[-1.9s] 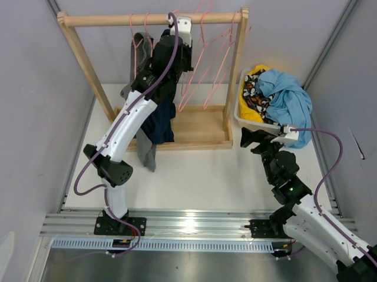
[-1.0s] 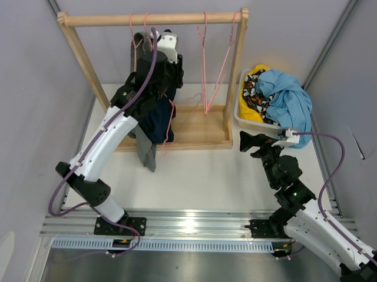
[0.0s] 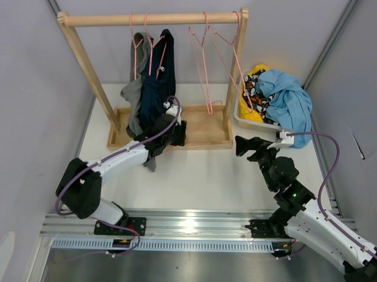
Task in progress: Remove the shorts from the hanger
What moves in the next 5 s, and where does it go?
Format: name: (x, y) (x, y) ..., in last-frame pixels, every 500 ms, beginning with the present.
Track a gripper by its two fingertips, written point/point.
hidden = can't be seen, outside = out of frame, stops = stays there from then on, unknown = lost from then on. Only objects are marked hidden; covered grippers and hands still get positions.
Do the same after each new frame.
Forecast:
pink wire hanger: (191, 125) (191, 125) (191, 125) (191, 125) (188, 106) (184, 99) (183, 108) (187, 115) (179, 83) (172, 63) (180, 55)
navy blue shorts: (158, 93) (156, 91) (156, 90) (157, 90) (153, 97) (152, 99) (153, 100) (156, 102) (151, 99) (150, 99) (153, 97)
pink wire hanger: (155, 56) (153, 58) (153, 58) (153, 58) (149, 60) stops
robot's left gripper: (173, 135)/(184, 137) (166, 130)/(176, 130) (174, 135)/(177, 135) (178, 135)/(178, 135) (171, 118)/(171, 118) (156, 110)/(156, 110) (163, 121)/(163, 121) (183, 146)/(183, 146) (165, 108)/(165, 108) (159, 78)/(159, 78) (173, 73)/(173, 73)
robot's right gripper: (237, 136)/(256, 138) (236, 137)/(256, 138) (233, 138)/(253, 139) (235, 138)/(254, 140) (236, 138)/(255, 140) (237, 139)/(256, 141) (239, 139)/(258, 142) (244, 141)/(263, 143) (246, 142)/(265, 145) stops

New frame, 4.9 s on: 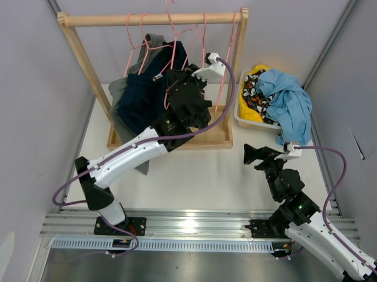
pink wire hanger: (178, 54) (192, 63) stops
navy blue shorts: (152, 97) (160, 95) (166, 106) (166, 106) (166, 106) (166, 106) (164, 106) (150, 114) (144, 161) (151, 171) (150, 176)
pink wire hanger: (148, 61) (153, 59) (153, 59) (153, 59) (153, 59) (153, 59) (153, 59) (138, 77) (142, 142) (151, 153) (150, 159)
gray shorts: (135, 101) (137, 101) (138, 101) (139, 102) (140, 102) (140, 102) (140, 102) (142, 101) stops
robot's left gripper: (171, 71)/(171, 71) (177, 85)/(181, 87) (149, 80)/(177, 92) (116, 67)/(145, 72) (133, 61)/(160, 67) (147, 64)/(158, 66) (151, 63)/(151, 63) (135, 75)/(135, 75) (134, 153)/(134, 153) (152, 158)/(152, 158) (149, 164)/(149, 164)
robot's right gripper: (246, 144)/(265, 147) (245, 144)/(264, 147) (241, 145)/(260, 147) (238, 146)/(257, 148) (238, 146)/(256, 148) (239, 147)/(257, 149) (237, 147)/(256, 149) (237, 147)/(255, 149) (222, 153)/(237, 143) (205, 161)/(215, 147) (204, 157)/(215, 143)

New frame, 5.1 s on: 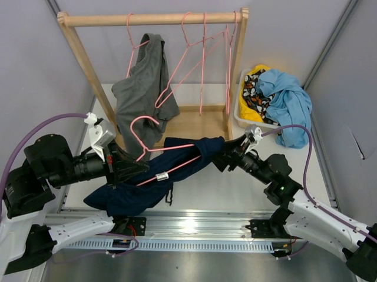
navy blue shorts: (150, 177) (174, 166) (188, 165) (181, 180) (177, 187) (176, 202) (218, 161) (325, 76) (289, 68) (274, 89) (274, 89)
pink wire hanger: (150, 160) (158, 153) (164, 146) (162, 126) (159, 103) (141, 89) (127, 102) (138, 150) (140, 153) (152, 129) (147, 100)
robot's left gripper: (150, 165)/(150, 165) (150, 166)/(150, 166) (151, 162)/(151, 162) (160, 137)/(160, 137) (147, 116)/(147, 116) (148, 109)/(148, 109) (132, 122)/(132, 122) (140, 157)/(140, 157) (143, 155)/(143, 155) (151, 126)/(151, 126) (143, 101)/(143, 101)
robot's right gripper: (206, 152)/(213, 143) (234, 126)/(234, 126) (258, 116)/(258, 116) (214, 156)/(214, 156) (222, 154)/(222, 154) (183, 194)/(183, 194) (260, 114)/(260, 114) outside (296, 19)/(296, 19) (245, 113)/(258, 119) (247, 126)/(260, 130)

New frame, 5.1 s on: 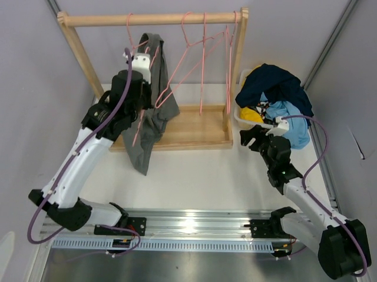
pink wire hanger: (189, 62) (189, 62) (190, 62) (191, 59) (188, 59) (186, 59) (187, 59) (188, 59) (187, 59) (196, 58) (196, 56)
pink wire hanger: (146, 91) (159, 61) (166, 59) (172, 58) (172, 58) (171, 59) (166, 60) (174, 60) (173, 59) (180, 59) (174, 57)
gray shorts: (145, 101) (145, 101) (145, 101) (147, 101) (147, 100) (147, 100) (144, 98) (133, 103) (123, 160) (144, 173) (165, 179)
pink wire hanger: (135, 58) (135, 58) (136, 57) (138, 56) (138, 56) (137, 56) (129, 54) (115, 56) (118, 125) (143, 148) (148, 157)
robot's left gripper: (147, 93)/(147, 93) (161, 57)/(161, 57) (167, 55)/(167, 55) (163, 78)/(174, 79) (110, 63)/(133, 63) (123, 60)/(140, 60) (134, 58)/(134, 58) (112, 53)/(112, 53) (117, 130)/(117, 130) (144, 152)/(144, 152) (147, 161)/(147, 161)
robot's right gripper: (242, 130)/(256, 134) (241, 138)/(255, 140) (241, 139)/(256, 142) (241, 141)/(255, 143) (236, 144)/(250, 146) (236, 145)/(250, 147) (236, 148)/(250, 149) (234, 149)/(248, 150) (223, 146)/(235, 138) (205, 157)/(215, 142) (205, 153)/(216, 139)

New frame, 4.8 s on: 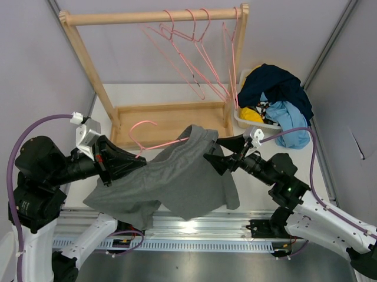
gray shorts: (168, 179) (159, 179) (159, 177) (189, 165) (186, 179) (188, 187) (288, 88) (270, 82) (266, 92) stops
pink wire hanger: (148, 156) (148, 160) (151, 158) (161, 145) (155, 128) (141, 115) (118, 138) (120, 141) (126, 106) (134, 65) (140, 58)
robot's left gripper: (147, 160)/(147, 160) (148, 164)/(148, 164) (150, 164)/(150, 164) (150, 157)/(150, 157) (144, 145)/(144, 145) (137, 122)/(137, 122) (114, 142)/(114, 142) (120, 144)/(120, 144) (125, 107)/(125, 107) (133, 61)/(133, 61) (139, 47)/(139, 47)
robot's right gripper: (205, 154)/(216, 139) (213, 149)/(227, 135) (201, 140)/(201, 140) (253, 124)/(253, 124) (233, 140)/(233, 140) (215, 146)/(215, 146) (306, 30)/(306, 30) (268, 44)/(269, 44) (276, 111)/(292, 124) (267, 129)/(282, 140) (263, 138)/(277, 148)

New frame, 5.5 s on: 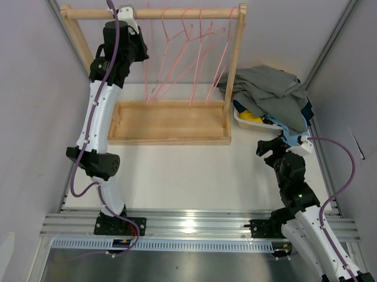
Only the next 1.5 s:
pink wire hanger: (146, 54) (144, 55) (143, 54) (134, 56)
robot's left gripper: (142, 48)/(146, 48) (120, 76)/(141, 74) (97, 124)/(121, 131) (104, 134)/(126, 149)
robot's right gripper: (260, 141)/(274, 151) (257, 143)/(272, 151) (277, 114)/(297, 110) (301, 117)/(325, 116)

